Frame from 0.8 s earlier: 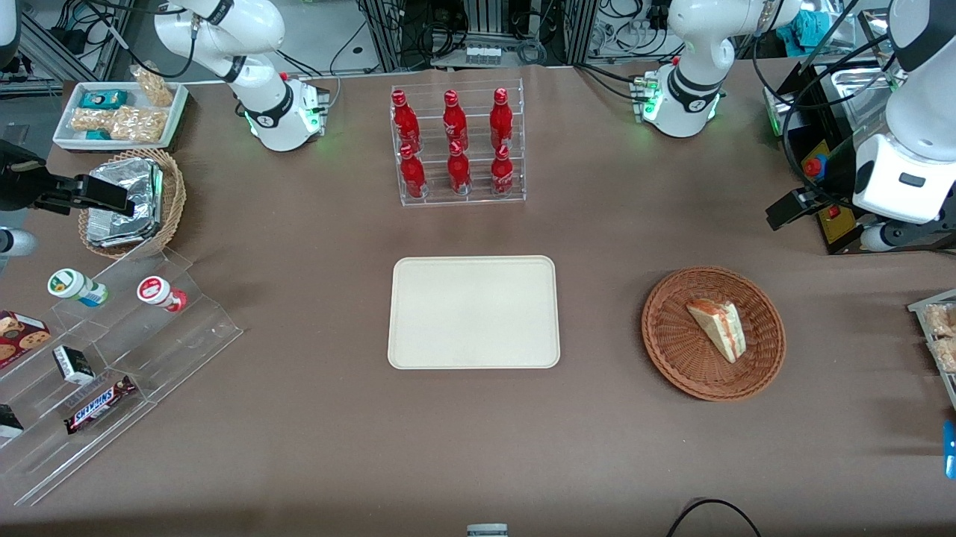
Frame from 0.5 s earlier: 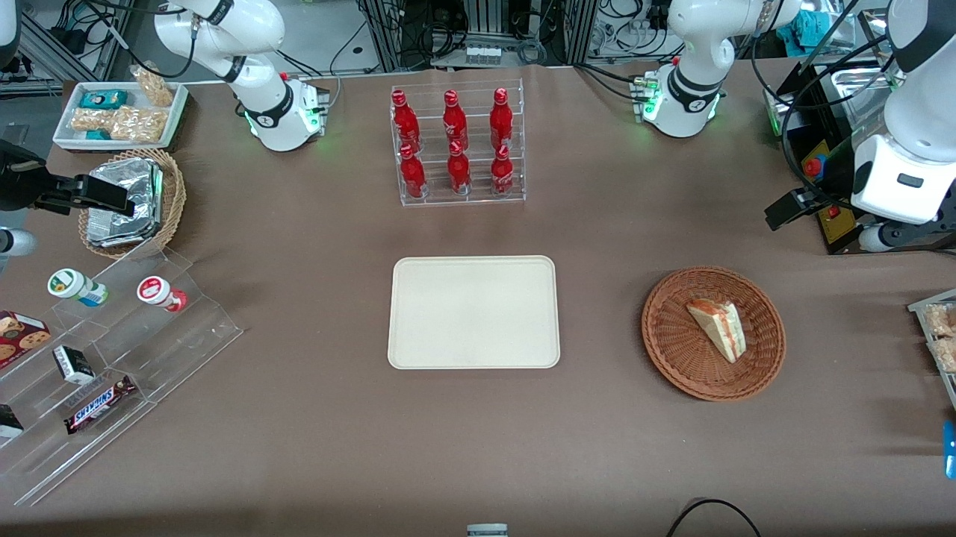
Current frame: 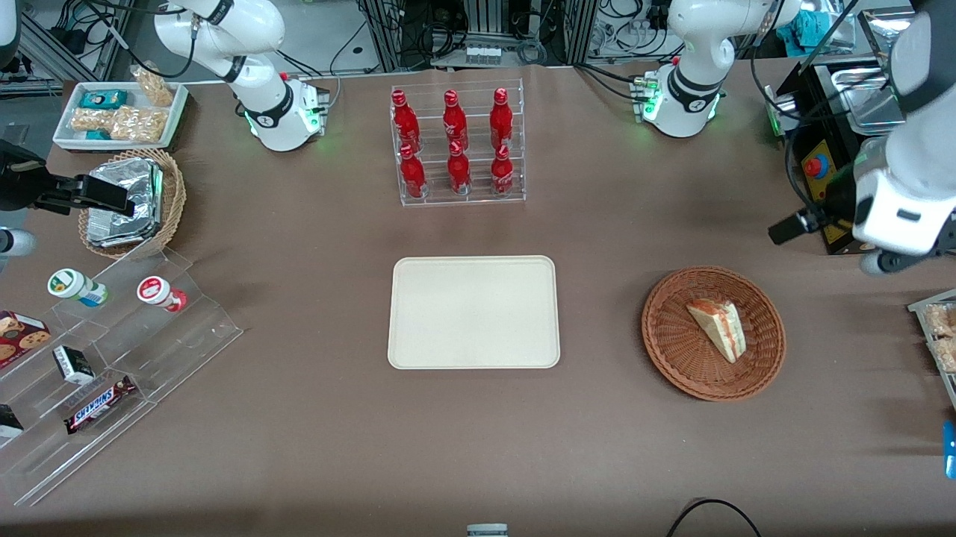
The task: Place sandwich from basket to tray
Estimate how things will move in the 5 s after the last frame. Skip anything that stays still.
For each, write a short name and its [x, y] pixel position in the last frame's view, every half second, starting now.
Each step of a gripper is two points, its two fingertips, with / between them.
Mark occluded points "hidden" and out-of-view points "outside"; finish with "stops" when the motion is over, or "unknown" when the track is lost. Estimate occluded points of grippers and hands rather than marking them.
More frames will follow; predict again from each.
wrapped triangular sandwich: [720, 327] [720, 327] [720, 327] [720, 327] [720, 327] [720, 327] [720, 327] [720, 327] [650, 312] [577, 296] [503, 280]
gripper: [775, 238]/[827, 213] [747, 287]/[790, 264] [727, 304]/[761, 281] [728, 322]/[755, 294] [724, 326]/[749, 297] [719, 327]/[744, 299] [713, 326]/[739, 298] [709, 322]/[729, 301] [712, 314]/[718, 308] [604, 279]/[611, 277] [509, 253]/[516, 253]

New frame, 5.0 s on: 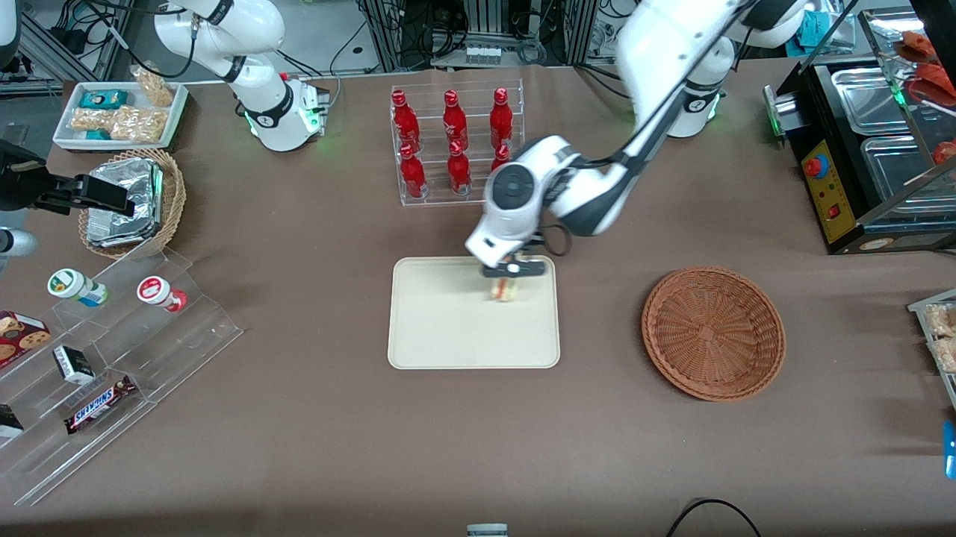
wrapped triangular sandwich: [503, 280] [485, 285] [468, 289] stops
gripper: [509, 253]/[516, 253] [472, 262]/[478, 262] [463, 268]/[473, 266] [455, 281]/[488, 272] [524, 268]/[568, 249] [652, 234]/[704, 214] [734, 217]/[788, 195] [750, 202]/[807, 188] [771, 190]/[830, 177] [780, 199]/[839, 184] [779, 210]/[838, 196]

